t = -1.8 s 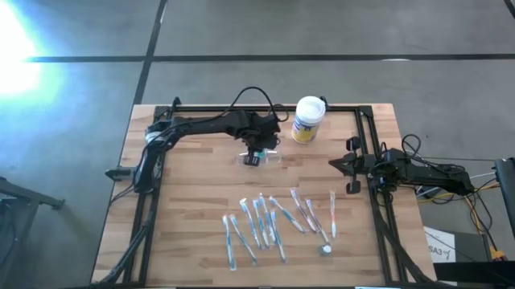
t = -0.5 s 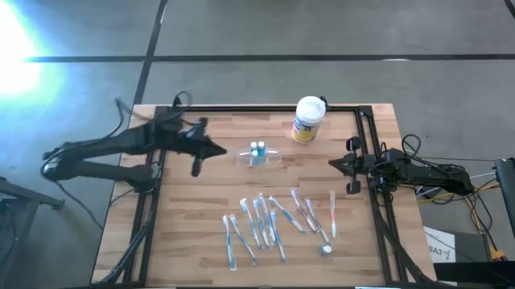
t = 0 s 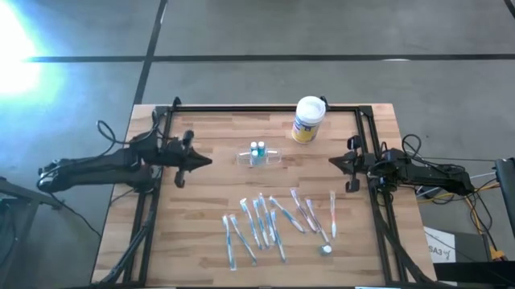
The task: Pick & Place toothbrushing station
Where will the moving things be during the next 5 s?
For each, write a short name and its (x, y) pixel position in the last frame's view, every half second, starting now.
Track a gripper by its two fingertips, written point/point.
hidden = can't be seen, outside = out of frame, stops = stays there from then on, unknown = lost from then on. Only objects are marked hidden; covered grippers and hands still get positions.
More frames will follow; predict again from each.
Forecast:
robot's right gripper: (329, 160)/(329, 160) (329, 160)/(329, 160) (328, 160)/(328, 160) (326, 151)/(326, 151) (336, 166)/(336, 166) (337, 204)/(337, 202) (325, 235)/(330, 226) (324, 255)/(336, 246) stops

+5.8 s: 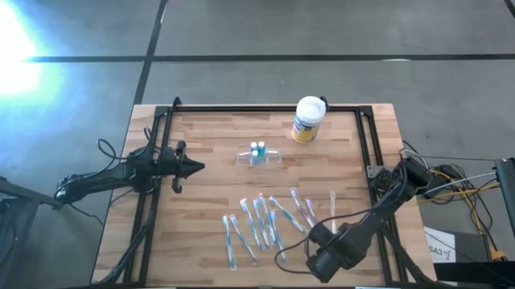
small teal mouthwash bottle: hidden (317, 260) hidden hidden hidden hidden hidden (256, 243) (253, 230) (255, 226) (253, 220)
robot's left gripper: (205, 167)/(205, 168) (205, 167)/(205, 168) (205, 167)/(205, 169) (205, 168)/(205, 169) (205, 169)/(205, 170) (205, 169)/(205, 170) (202, 174)/(202, 175) (203, 181)/(201, 183) (226, 197)/(218, 208) (242, 202)/(233, 213) (252, 209)/(243, 218)
robot's right gripper: (325, 255)/(328, 252) (321, 238)/(322, 238) (312, 256)/(312, 255) (307, 267)/(314, 256) (314, 268)/(321, 257) (316, 264)/(318, 259) (287, 249)/(288, 243) (254, 247)/(252, 240) (250, 234)/(247, 227) (252, 228)/(249, 221) (249, 221)/(247, 214)

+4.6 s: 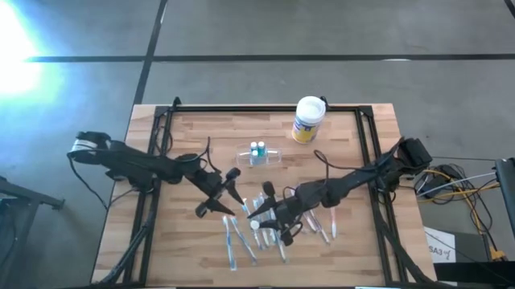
small teal mouthwash bottle: (256, 226) (253, 219) (252, 216) (251, 215) (249, 206) (249, 197) (251, 190) (253, 182) stops
robot's left gripper: (245, 203)/(236, 214) (253, 210)/(243, 220) (256, 215)/(246, 224) (253, 218)/(249, 221) (252, 214)/(248, 218) (259, 187)/(258, 191) (260, 178)/(259, 183) (260, 177)/(259, 182) (260, 177)/(259, 182) (260, 177)/(259, 182) (255, 172)/(253, 184)
robot's right gripper: (251, 226)/(249, 219) (249, 220)/(247, 213) (247, 215)/(245, 208) (247, 214)/(245, 207) (251, 205)/(250, 189) (258, 195)/(261, 179) (259, 188)/(265, 171) (258, 183)/(264, 169) (257, 182)/(261, 172) (256, 182)/(258, 177) (259, 183)/(261, 178)

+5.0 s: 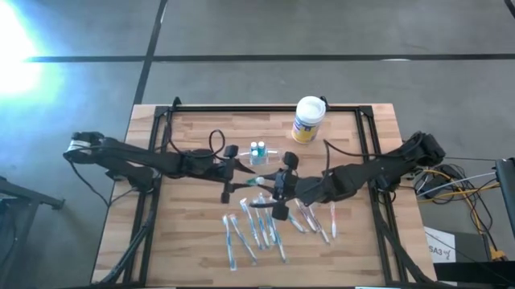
small teal mouthwash bottle: (255, 181) (262, 168) (268, 153) (266, 153) (265, 153) (263, 156) stops
robot's left gripper: (255, 172)/(253, 184) (221, 176)/(219, 183) (206, 181)/(205, 183) (205, 182)/(205, 183) (205, 182)/(205, 183) (205, 182)/(205, 183) (205, 183)/(205, 183) (206, 183)/(206, 185) (211, 178)/(211, 178) (214, 172)/(215, 172) (218, 171)/(218, 172)
robot's right gripper: (259, 183)/(261, 178) (269, 181)/(270, 176) (268, 156)/(268, 152) (263, 148)/(263, 144) (262, 151)/(261, 147) (262, 152)/(261, 148) (262, 154)/(261, 150) (263, 154)/(262, 147) (267, 153)/(267, 147) (276, 153)/(277, 152) (285, 158)/(285, 158)

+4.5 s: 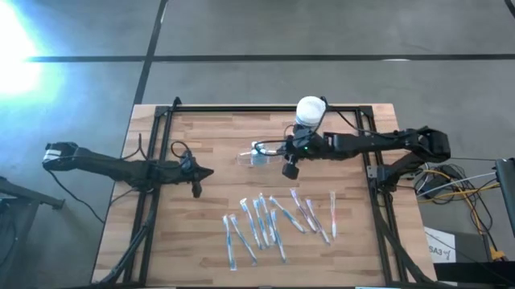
robot's left gripper: (214, 172)/(215, 172) (218, 171)/(218, 172) (224, 163)/(224, 163) (234, 159)/(234, 160) (237, 157)/(237, 157) (236, 155)/(236, 156) (237, 156)/(237, 156) (228, 152)/(229, 153) (214, 171)/(214, 171) (197, 173)/(197, 173) (197, 173)/(197, 174)
robot's right gripper: (276, 153)/(277, 152) (285, 158)/(285, 158) (289, 152)/(289, 152) (292, 152)/(292, 152) (283, 152)/(283, 152) (277, 155)/(277, 155) (277, 157)/(277, 156) (286, 154)/(287, 153) (298, 165)/(298, 165) (305, 179)/(305, 179) (324, 194)/(325, 194)

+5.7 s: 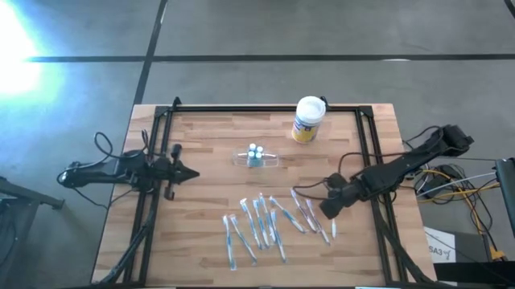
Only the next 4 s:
wrapped orange toothbrush: (333, 214) (334, 213) (335, 212) (322, 195) (297, 165) (284, 154) (271, 144) stops
robot's right gripper: (328, 208)/(334, 204) (330, 210)/(337, 205) (329, 208)/(332, 205) (316, 193)/(316, 193) (285, 153)/(285, 153) (275, 132)/(275, 132) (269, 135)/(269, 135) (266, 138)/(266, 138) (266, 139)/(266, 138)

